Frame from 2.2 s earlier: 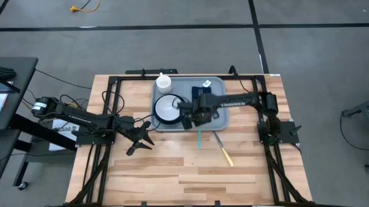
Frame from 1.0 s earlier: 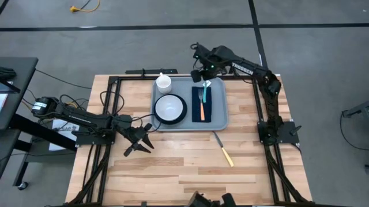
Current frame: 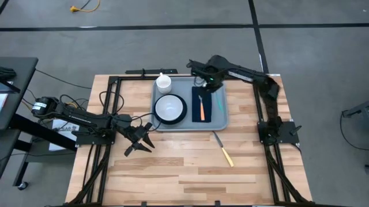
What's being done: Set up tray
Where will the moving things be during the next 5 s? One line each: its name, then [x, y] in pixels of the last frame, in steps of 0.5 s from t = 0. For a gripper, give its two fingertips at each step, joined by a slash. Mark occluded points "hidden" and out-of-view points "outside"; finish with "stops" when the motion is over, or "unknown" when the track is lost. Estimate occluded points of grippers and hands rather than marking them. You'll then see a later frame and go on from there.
teal-handled spoon: [217, 97] [211, 98] [202, 101] [199, 102] stops
robot's right gripper: [214, 90]/[214, 90] [212, 93]/[212, 93] [201, 92]/[201, 92] [197, 97]/[197, 97] stops

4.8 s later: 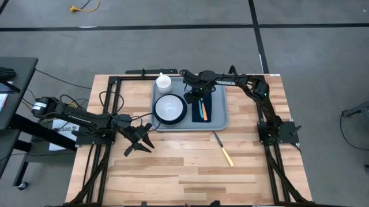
robot's left gripper: [154, 149]/[152, 152] [154, 149]/[152, 152] [154, 149]/[152, 152] [155, 147]/[153, 150] [157, 143]/[155, 147] [158, 142]/[156, 145] [159, 138]/[158, 142] stops
robot's right gripper: [198, 98]/[198, 98] [196, 99]/[198, 98] [194, 101]/[196, 100] [210, 98]/[211, 96] [219, 133]/[220, 132] [223, 144]/[224, 142] [220, 151]/[225, 147] [222, 153]/[228, 147] [223, 152]/[228, 149] [225, 152]/[226, 151] [221, 153]/[221, 153]

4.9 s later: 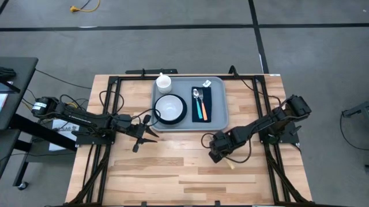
yellow-handled knife: [222, 152] [218, 150] [215, 133] [210, 115] [206, 107] stops
robot's right gripper: [222, 153]/[222, 153] [217, 152]/[217, 152] [214, 137]/[214, 137] [211, 115]/[211, 115] [205, 109]/[205, 109] [206, 105]/[207, 105] [208, 105]/[209, 105] [207, 106]/[209, 106] [206, 106]/[209, 106] [220, 100]/[223, 97] [229, 114]/[232, 112]

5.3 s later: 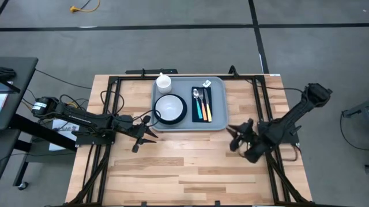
robot's right gripper: [227, 126]/[229, 124] [222, 155]/[220, 152] [233, 147]/[231, 145] [226, 135]/[226, 132] stops

